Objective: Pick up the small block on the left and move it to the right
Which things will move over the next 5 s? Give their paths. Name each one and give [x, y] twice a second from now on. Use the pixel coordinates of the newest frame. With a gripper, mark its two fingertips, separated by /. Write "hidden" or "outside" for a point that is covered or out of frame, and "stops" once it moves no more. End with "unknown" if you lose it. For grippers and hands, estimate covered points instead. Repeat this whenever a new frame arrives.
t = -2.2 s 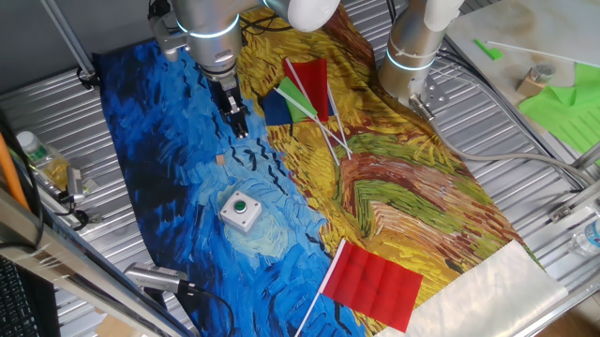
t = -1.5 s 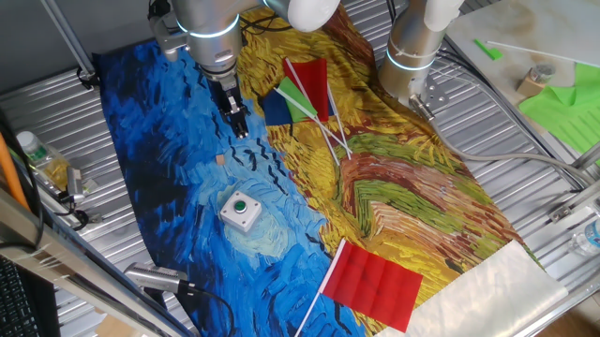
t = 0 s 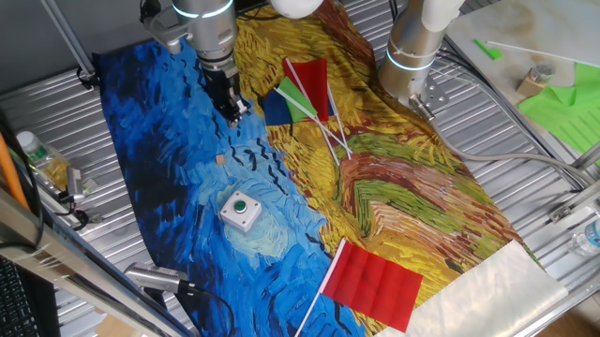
gripper: [232, 127]/[232, 127] [232, 127]/[232, 127] [232, 128]/[232, 128] [221, 134]/[221, 134] [212, 136]/[212, 136] [211, 136]/[211, 136] [213, 136]/[213, 136] [212, 140]/[202, 133] [213, 143]/[196, 131] stops

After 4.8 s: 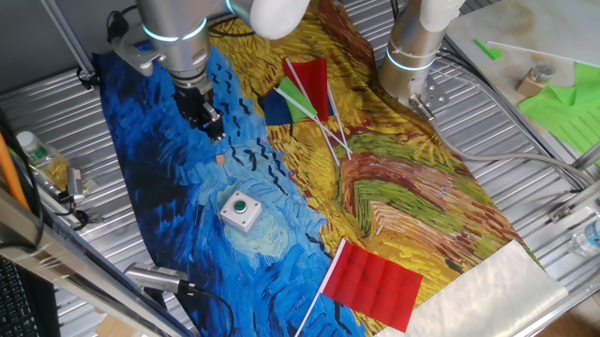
gripper: [214, 143]/[196, 131] [213, 144]/[195, 131] [213, 144]/[196, 131] [213, 144]/[197, 130] [213, 144]/[196, 131] [213, 144]/[197, 130] [214, 146]/[195, 126] [212, 145]/[197, 129] [211, 145]/[197, 131] [213, 151]/[200, 137] [221, 162]/[208, 149]

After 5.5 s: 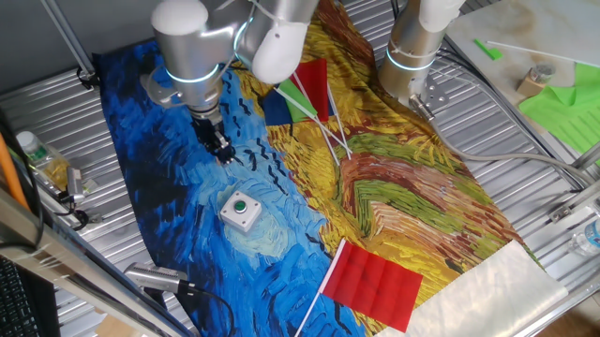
gripper: [225, 167]/[212, 155] [224, 167]/[213, 159] [225, 166]/[214, 158] [224, 167]/[215, 159] [225, 168]/[217, 159] stops

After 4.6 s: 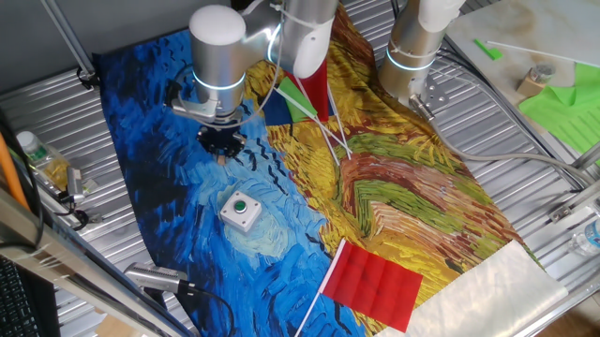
small tan wooden block: [221, 160] [220, 158] [222, 158] [230, 169] [235, 177] stops
gripper: [227, 164]/[220, 163] [226, 163]/[220, 161] [228, 162]/[222, 160] [234, 175]/[229, 172] [240, 181]/[235, 178] stops

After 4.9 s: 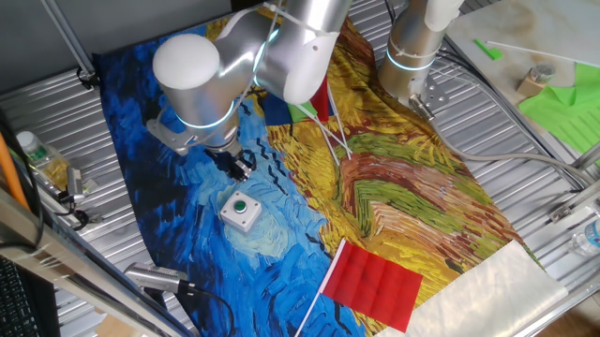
gripper: [239, 180]/[234, 177] [231, 177]/[226, 174] [231, 177]/[225, 174] [231, 177]/[225, 174] [230, 177]/[225, 174] [231, 177]/[226, 174] [230, 178]/[225, 175] [229, 177]/[224, 174] [226, 170]/[221, 167] [230, 177]/[225, 173] [245, 196]/[241, 192]

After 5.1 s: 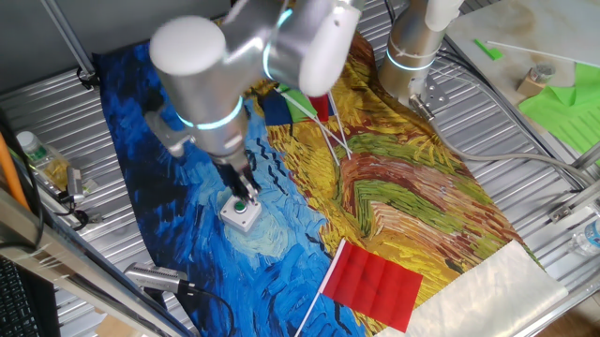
gripper: [247, 200]/[243, 196] [260, 218]/[256, 213] [260, 228]/[256, 222] [261, 234]/[257, 229] [263, 238]/[259, 233] [263, 238]/[259, 233] [263, 238]/[259, 233] [264, 238]/[259, 232] [263, 229]/[258, 223] [265, 218]/[260, 212] [268, 207]/[265, 203]

